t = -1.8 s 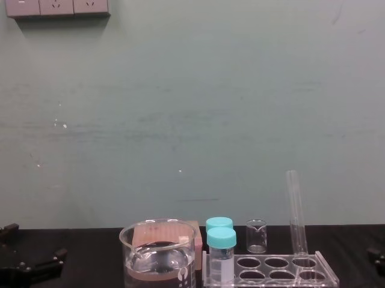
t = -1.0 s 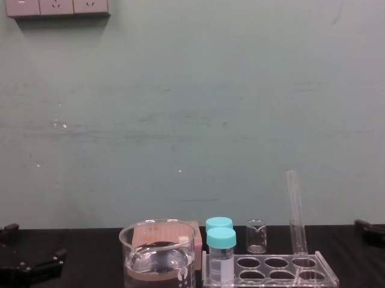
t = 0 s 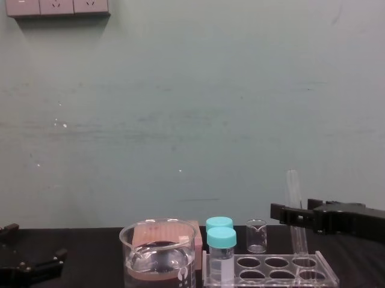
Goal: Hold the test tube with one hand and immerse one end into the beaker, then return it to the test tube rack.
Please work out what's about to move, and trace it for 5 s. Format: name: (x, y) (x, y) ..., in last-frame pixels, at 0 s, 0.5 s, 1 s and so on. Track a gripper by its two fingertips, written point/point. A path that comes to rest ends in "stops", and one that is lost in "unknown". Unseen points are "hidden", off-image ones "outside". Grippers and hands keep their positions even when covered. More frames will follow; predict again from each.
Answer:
glass test tube: (298, 237) (298, 237) (298, 237) (298, 233) (298, 229) (298, 224) (302, 168) (307, 132) (312, 122) (313, 128) (313, 133)
right gripper: (274, 211)/(312, 206) (269, 211)/(305, 205) (272, 209)/(303, 205) (276, 203)/(301, 200) (280, 197)/(298, 194) (285, 191)/(296, 189) (290, 137)/(302, 135) (297, 102)/(308, 100) (302, 93)/(313, 90) (303, 99)/(314, 96) (302, 103)/(314, 101)

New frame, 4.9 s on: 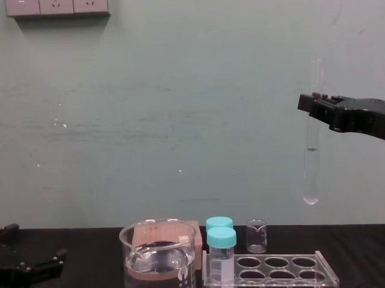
glass test tube: (313, 132) (310, 138) (245, 130) (165, 120) (158, 151) (154, 182) (157, 193) (159, 205) (161, 214) stops
right gripper: (303, 102)/(315, 100) (299, 108)/(311, 106) (234, 98)/(246, 96) (155, 85)/(166, 83) (146, 118)/(157, 116) (141, 149)/(153, 146) (144, 161)/(155, 158) (146, 173)/(157, 169) (148, 183)/(159, 179) stops

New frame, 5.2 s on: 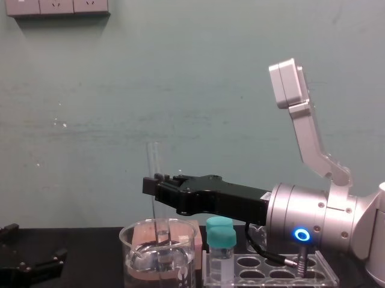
glass test tube: (160, 217) (160, 217) (160, 217) (160, 218) (159, 220) (160, 221) (160, 220) (160, 220) (160, 221) (167, 193) (179, 146)
right gripper: (147, 185)/(158, 182) (147, 185)/(158, 181) (147, 186)/(158, 182) (146, 187)/(157, 184) (146, 189)/(156, 185) (146, 190)/(157, 186) (146, 189)/(157, 186) (147, 189)/(158, 185) (147, 189)/(158, 186) (155, 162)/(166, 158) (168, 115)/(179, 112)

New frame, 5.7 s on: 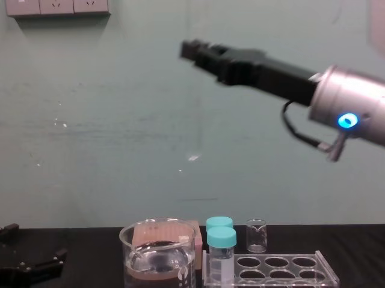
glass test tube: (196, 80) (241, 120) (287, 160) (311, 189) (309, 201) (307, 208) (307, 215) (307, 224) (305, 229) (305, 234) (304, 235)
right gripper: (186, 50)/(197, 48) (232, 90)/(243, 88) (278, 129)/(289, 127) (302, 158)/(314, 156) (299, 169)/(311, 167) (297, 177)/(309, 175) (296, 185)/(308, 183) (296, 194)/(308, 192) (294, 201)/(306, 198) (293, 206)/(305, 203) (291, 207)/(306, 203)

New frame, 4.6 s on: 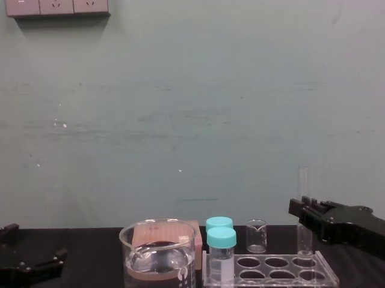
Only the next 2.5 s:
right gripper: (293, 207)/(305, 204) (290, 207)/(308, 203) (293, 188)/(325, 182) (331, 179)/(365, 175) (358, 211)/(384, 207) (358, 217)/(384, 213)

